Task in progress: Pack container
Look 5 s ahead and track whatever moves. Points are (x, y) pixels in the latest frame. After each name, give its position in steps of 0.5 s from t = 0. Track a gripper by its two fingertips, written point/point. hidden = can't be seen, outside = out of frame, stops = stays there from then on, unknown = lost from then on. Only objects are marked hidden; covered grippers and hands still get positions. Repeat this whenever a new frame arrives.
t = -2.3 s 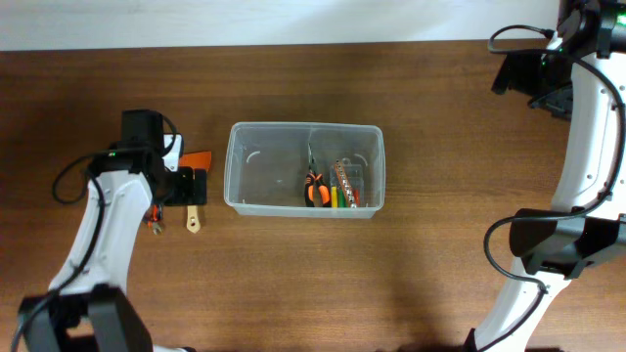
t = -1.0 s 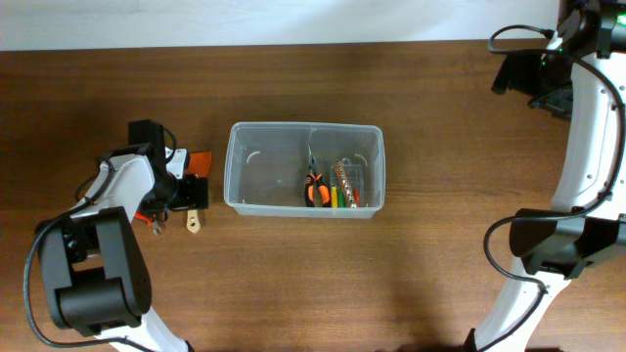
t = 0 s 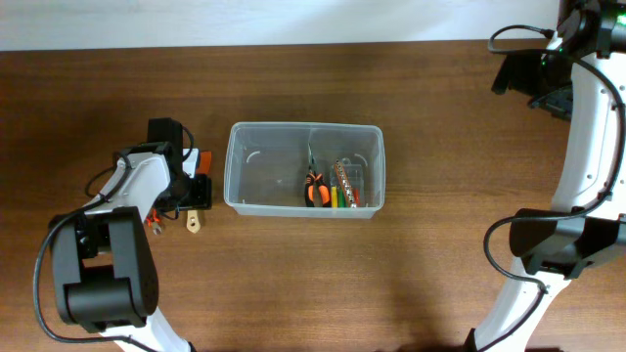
orange scraper with wooden handle: (195, 190) (195, 190) (190, 173) (184, 152) (207, 111) (309, 143) (308, 156) (304, 170) (294, 173) (282, 173) (282, 173)
robot's left gripper: (180, 206)/(207, 205) (184, 207)/(205, 205) (193, 203)/(197, 203) (180, 169)/(185, 168) (195, 126)/(200, 127) (287, 152)/(289, 156) (291, 162)/(293, 167) (291, 181)/(292, 185) (272, 169)/(283, 185) (278, 131)/(294, 148) (187, 93)/(221, 98)

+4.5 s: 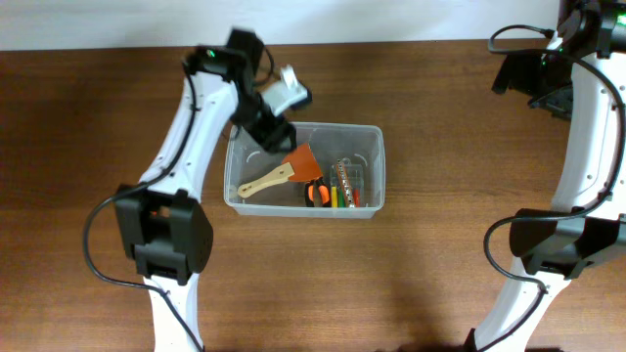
robot's left gripper: (278, 131)/(294, 148) (187, 93)/(221, 98) (126, 87)/(168, 87) (87, 84)/(137, 82) (46, 94)/(104, 88) (114, 133)/(158, 131) (104, 200)/(151, 190) (127, 203)/(168, 196) (143, 211)/(176, 206) (151, 210)/(180, 207) (161, 210)/(166, 210)

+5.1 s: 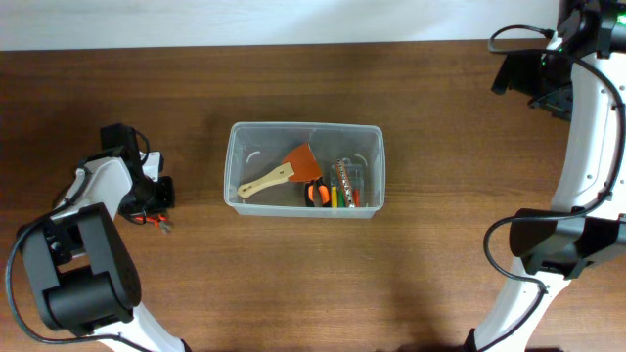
small red-handled pliers: (151, 212) (145, 204) (148, 134) (262, 123) (288, 156) (288, 161) (289, 166) stops
robot's left gripper: (161, 210)/(165, 210) (156, 205)/(159, 204) (161, 125)/(163, 125) (275, 114)/(276, 115) (298, 152)/(299, 153) (306, 173)/(313, 179) (307, 159)/(324, 172) (221, 62)/(258, 79) (122, 69)/(181, 72) stops
robot's right gripper: (497, 91)/(548, 110) (497, 91)/(548, 110) (497, 91)/(548, 110) (497, 91)/(548, 110) (497, 91)/(548, 110) (497, 91)/(548, 110) (497, 91)/(548, 110) (497, 91)/(548, 110) (497, 91)/(548, 110) (497, 91)/(548, 110) (505, 82)/(560, 103)

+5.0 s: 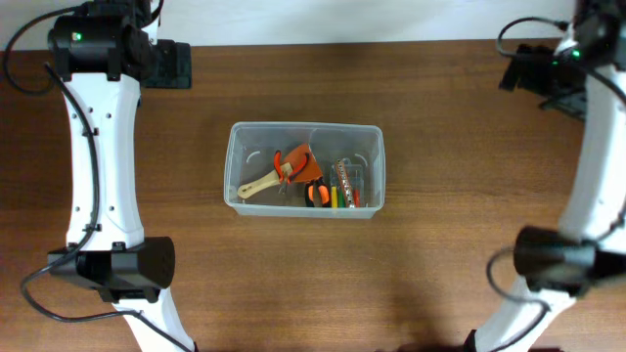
robot's right gripper: (505, 82)/(560, 103) (545, 43)/outside (517, 134)/(583, 150) (479, 187)/(536, 195) (462, 200)/(515, 206) (456, 207)/(507, 211) (443, 213)/(493, 214) (434, 219)/(486, 211) stops

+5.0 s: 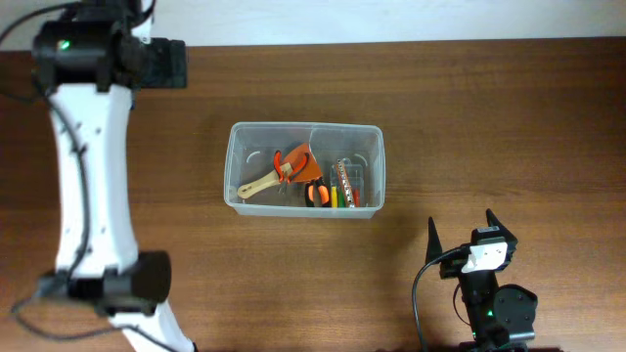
robot's left gripper: (108, 66)/(171, 67) outside/(57, 112) (51, 210)/(129, 192) (128, 227)/(188, 222) (149, 246)/(203, 242) (157, 253)/(208, 249) stops

